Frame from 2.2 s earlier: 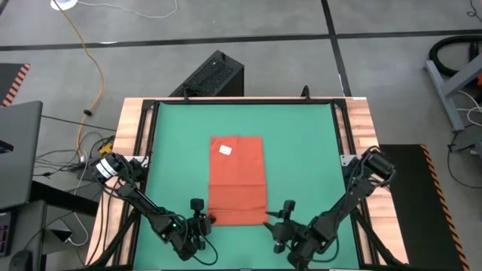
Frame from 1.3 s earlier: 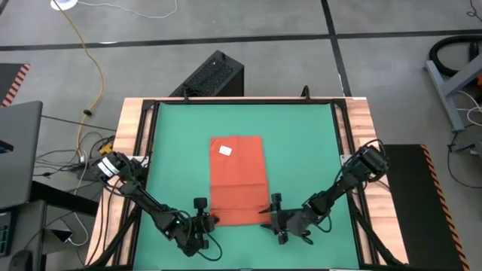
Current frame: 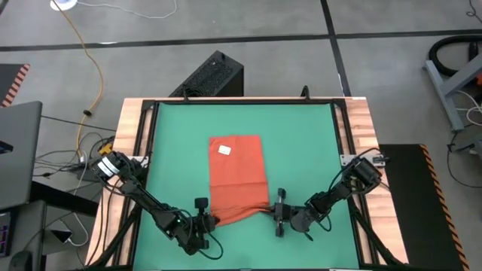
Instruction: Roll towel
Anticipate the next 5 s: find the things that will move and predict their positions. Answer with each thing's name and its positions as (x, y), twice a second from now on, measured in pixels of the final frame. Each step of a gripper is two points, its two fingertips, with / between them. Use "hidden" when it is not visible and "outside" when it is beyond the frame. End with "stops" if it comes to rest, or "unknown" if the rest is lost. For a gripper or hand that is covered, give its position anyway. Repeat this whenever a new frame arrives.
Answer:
robot's left gripper: (217, 219)/(217, 219) (216, 220)/(216, 220) (221, 210)/(221, 210) (227, 209)/(227, 209) (224, 213)/(224, 213) (220, 213)/(220, 213) (219, 215)/(219, 215) (217, 210)/(217, 210) (225, 212)/(225, 212) (228, 208)/(228, 208) (227, 206)/(227, 206)
robot's right gripper: (265, 214)/(265, 213) (270, 214)/(270, 214) (269, 215)/(269, 215) (267, 214)/(267, 213) (266, 209)/(266, 209) (267, 205)/(267, 205) stops

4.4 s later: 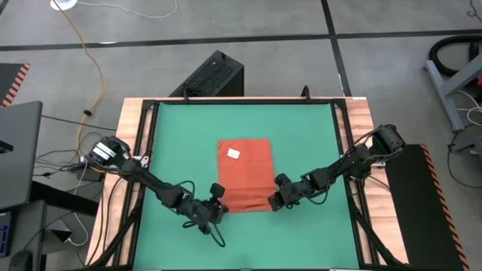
robot's left gripper: (229, 210)/(229, 210) (228, 205)/(228, 205) (226, 206)/(226, 206) (225, 206)/(225, 206) (225, 206)/(225, 206) (229, 207)/(229, 207) (225, 200)/(225, 200) (225, 200)/(225, 200) stops
robot's right gripper: (270, 204)/(270, 204) (269, 205)/(271, 203) (267, 204)/(271, 200) (270, 199)/(272, 191) (269, 206)/(270, 198) (269, 205)/(271, 199) (269, 205)/(271, 199) (269, 205)/(271, 199) (267, 207)/(268, 200) (267, 213)/(268, 198) (270, 211)/(271, 197)

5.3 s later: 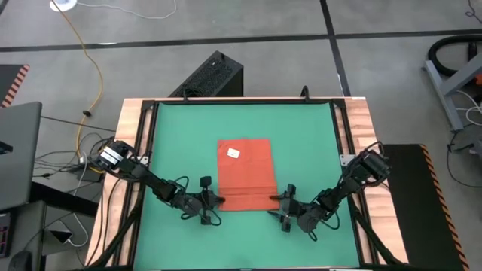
robot's left gripper: (222, 198)/(222, 198) (222, 199)/(222, 199) (221, 202)/(221, 202) (221, 210)/(221, 210) (217, 214)/(217, 214) (223, 210)/(223, 210) (231, 225)/(231, 225) (235, 214)/(235, 214) (234, 206)/(234, 206) (232, 200)/(232, 200) (231, 198)/(231, 198)
robot's right gripper: (271, 209)/(274, 196) (271, 207)/(273, 198) (273, 206)/(273, 205) (272, 204)/(272, 204) (270, 199)/(270, 199) (269, 195)/(269, 195) stops

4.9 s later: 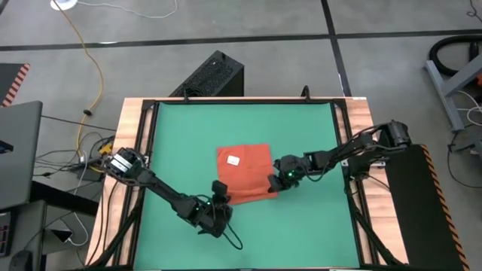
robot's left gripper: (232, 197)/(232, 197) (231, 198)/(231, 198) (231, 197)/(231, 197) (232, 193)/(232, 193) (231, 189)/(231, 189) (229, 190)/(229, 190) (230, 192)/(230, 192) (226, 189)/(226, 189) stops
robot's right gripper: (268, 192)/(269, 192) (267, 192)/(269, 191) (275, 190)/(277, 187) (269, 188)/(270, 184) (269, 191)/(271, 187) (270, 193)/(271, 190) (269, 194)/(270, 190) (272, 207)/(272, 198) (268, 201)/(269, 189) (271, 197)/(274, 185) (272, 192)/(273, 187)

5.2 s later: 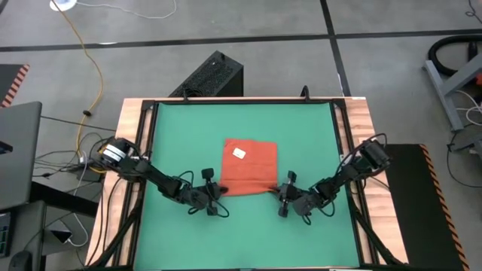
robot's left gripper: (226, 189)/(226, 189) (234, 187)/(234, 187) (236, 189)/(236, 189) (234, 197)/(234, 197) (231, 201)/(231, 201) (230, 202)/(230, 202) (226, 196)/(226, 196) (239, 207)/(239, 207) (240, 198)/(240, 198) (237, 189)/(237, 189) (232, 189)/(232, 189)
robot's right gripper: (273, 190)/(274, 189) (274, 199)/(274, 199) (275, 200)/(275, 200) (274, 192)/(275, 192) (273, 184)/(273, 184) (276, 179)/(276, 179) (276, 180)/(277, 180) (276, 179)/(276, 179) (276, 179)/(276, 179) (275, 178)/(277, 178) (270, 172)/(271, 170)

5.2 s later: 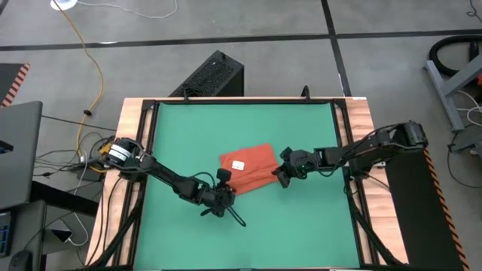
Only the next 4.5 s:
robot's left gripper: (231, 190)/(231, 190) (232, 190)/(232, 190) (228, 189)/(228, 189) (227, 187)/(227, 187) (228, 180)/(228, 180) (224, 182)/(224, 182) (221, 178)/(221, 178) (221, 175)/(221, 175) stops
robot's right gripper: (271, 174)/(273, 172) (270, 166)/(273, 161) (269, 174)/(269, 168) (270, 175)/(270, 172) (268, 178)/(269, 174) (266, 176)/(267, 173) (263, 182)/(264, 178) (260, 188)/(258, 176) (266, 182)/(266, 171) (264, 178)/(265, 168)

